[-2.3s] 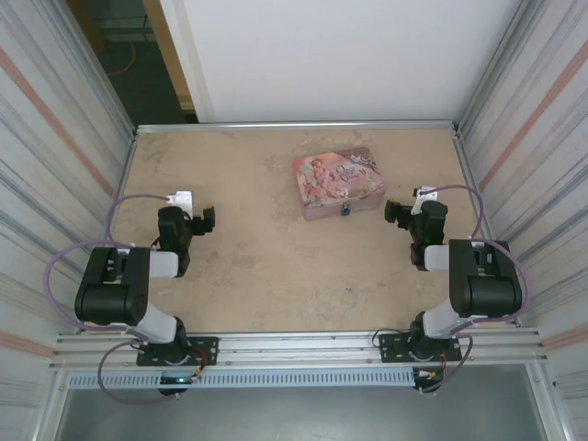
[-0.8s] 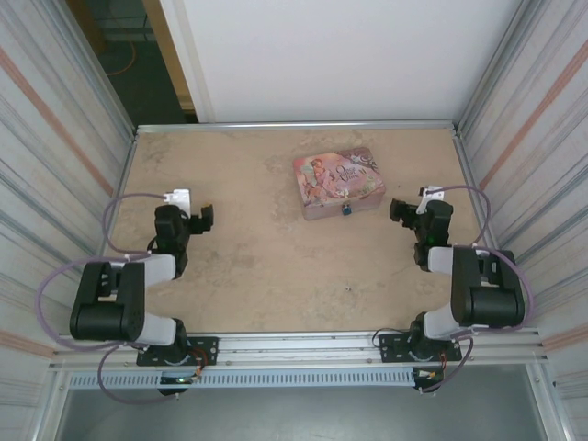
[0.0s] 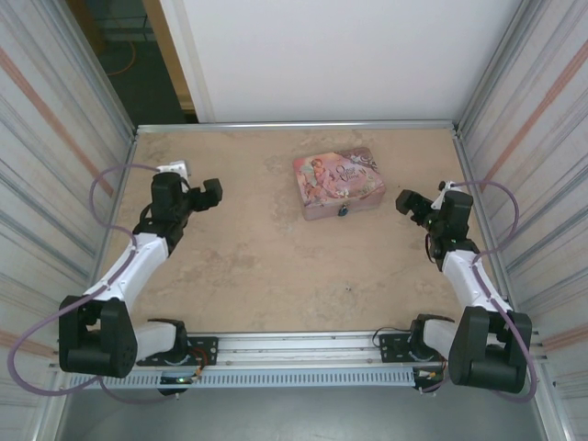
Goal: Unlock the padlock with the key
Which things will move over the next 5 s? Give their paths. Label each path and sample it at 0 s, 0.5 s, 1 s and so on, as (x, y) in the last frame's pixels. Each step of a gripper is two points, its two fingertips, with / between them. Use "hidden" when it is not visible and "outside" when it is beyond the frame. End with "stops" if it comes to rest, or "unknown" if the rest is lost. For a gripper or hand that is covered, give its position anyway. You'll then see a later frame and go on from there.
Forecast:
pink tin box: (339, 183) (339, 183) (339, 183) (339, 183) (337, 184) (316, 191) (302, 195) stops
small blue padlock: (345, 209) (345, 209) (345, 209) (345, 209) (341, 211) (314, 220) (295, 225) stops
robot's left gripper: (184, 190)/(215, 184) (240, 189)/(266, 185) (286, 188)/(309, 184) (300, 193)/(321, 187) (300, 191)/(321, 185) (279, 192)/(301, 185) (261, 192)/(283, 183) (253, 186)/(275, 177) (237, 196)/(260, 188) (235, 228)/(259, 224) (232, 233)/(257, 228)
robot's right gripper: (404, 195)/(430, 208) (398, 184)/(418, 199) (388, 172)/(404, 187) (369, 172)/(384, 186) (362, 177)/(378, 190) (336, 199)/(356, 208) (313, 210)/(334, 217) (323, 207)/(347, 215) (342, 219)/(366, 225) (344, 270)/(364, 271) (342, 288)/(356, 285)

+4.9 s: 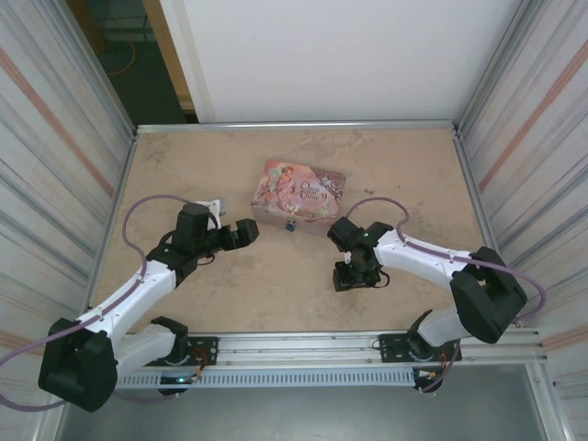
robot's left gripper: (232, 233)/(257, 228) (232, 233)/(256, 228) (232, 233)/(257, 228) (232, 233)/(257, 228) (228, 225)/(254, 220) (238, 216)/(256, 203) (263, 214)/(263, 189) (278, 214)/(273, 186) (280, 210)/(275, 185) (279, 202)/(275, 187) (277, 197)/(276, 195)
robot's right gripper: (342, 288)/(356, 285) (344, 287)/(351, 286) (345, 287)/(349, 286) (346, 286)/(350, 286) (350, 281)/(350, 281) (337, 250)/(337, 250) (312, 213)/(312, 213) (287, 200)/(287, 200) (275, 197)/(275, 197) stops

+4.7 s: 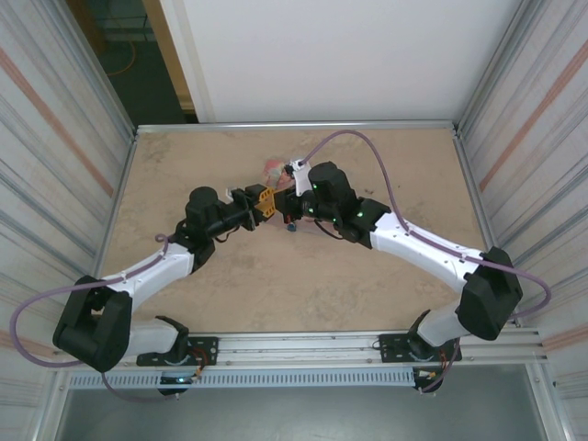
small silver key: hidden hidden (262, 185) (263, 185) (264, 186) (266, 188) (267, 189) (283, 202) (307, 210) stops
robot's left gripper: (278, 201)/(275, 191) (277, 196)/(277, 195) (260, 178)/(261, 178) (263, 175)/(263, 175) (264, 175)/(265, 175) (265, 175)/(265, 175) (264, 176)/(266, 176) (243, 184)/(258, 186) (246, 219)/(265, 220) (263, 228)/(280, 230) (273, 225)/(289, 228)
robot's right gripper: (273, 195)/(274, 195) (274, 195)/(274, 195) (288, 194)/(298, 191) (279, 194)/(287, 191) (265, 192)/(271, 190) (262, 190)/(265, 189) (265, 190)/(265, 190) (291, 202)/(291, 202) (313, 207)/(313, 207) stops

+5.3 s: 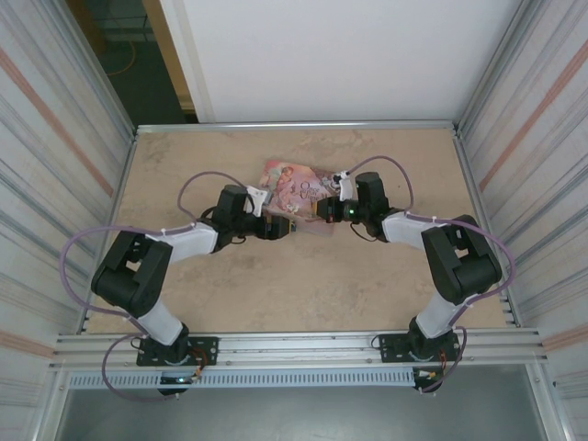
small silver key: (308, 209) (304, 210) (300, 210) (300, 210) (300, 210) (300, 211) (306, 215) (313, 228) (311, 241) (307, 241) (304, 239)
robot's left gripper: (274, 222)/(291, 226) (273, 214)/(289, 217) (276, 219)/(291, 224) (278, 223)/(291, 228) (280, 220)/(290, 224) (283, 222)/(289, 224) (283, 226)/(289, 227) (286, 229)/(292, 228) (289, 229)/(294, 228) stops
robot's right gripper: (313, 207)/(313, 207) (305, 208)/(305, 208) (305, 208)/(305, 208) (304, 207)/(304, 207) (304, 207)/(304, 207) (304, 207)/(304, 207) (310, 210)/(310, 210) (318, 228)/(318, 228) (312, 246)/(312, 246) (307, 248)/(308, 248) (305, 247)/(305, 247)

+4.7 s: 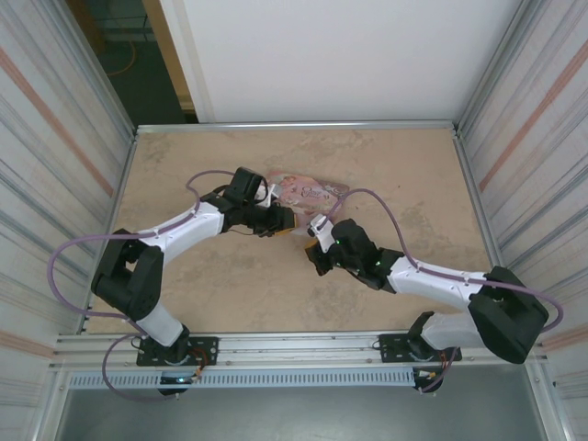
pink tin box: (303, 203) (303, 203) (302, 203) (301, 202) (300, 202) (300, 202) (300, 201) (300, 201) (298, 200) (295, 198) (293, 196)
small silver key: (305, 240) (304, 238) (303, 237) (299, 233) (297, 231) (297, 231) (297, 231) (297, 231) (295, 228) (293, 225) (291, 222)
robot's right gripper: (306, 247)/(306, 247) (305, 246)/(305, 246) (305, 242)/(305, 242) (303, 235)/(303, 235) (301, 234)/(301, 234) (301, 234)/(301, 234) (301, 234)/(301, 234) (300, 234)/(301, 234) (298, 231)/(298, 231) (296, 228)/(296, 228) (292, 223)/(292, 223)

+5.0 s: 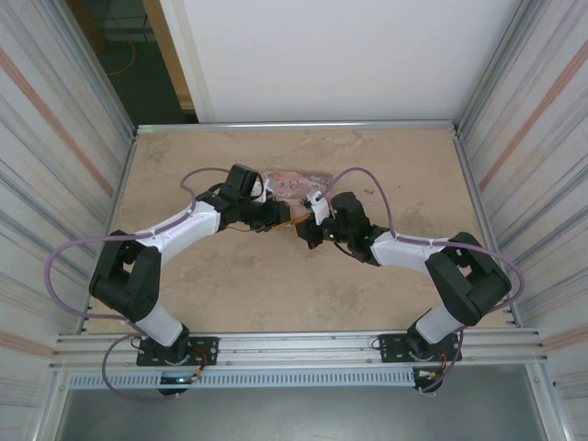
small silver key: (291, 222) (292, 222) (296, 228) (297, 230) (297, 233) (297, 235) (295, 236) (292, 236) (290, 236) stops
robot's left gripper: (289, 223)/(294, 221) (289, 223)/(294, 221) (293, 230)/(298, 227) (290, 231)/(297, 227) (280, 231)/(290, 227) (264, 231)/(272, 224) (263, 234)/(269, 224) (268, 236)/(273, 226) (272, 239)/(277, 230) (277, 239)/(280, 230) (281, 238)/(282, 230)
robot's right gripper: (292, 223)/(292, 223) (294, 224)/(294, 223) (298, 230)/(298, 230) (297, 232)/(297, 232) (298, 235)/(298, 235) (298, 236)/(299, 236) (296, 238)/(296, 238) (292, 239)/(292, 239) (289, 239)/(289, 239) stops

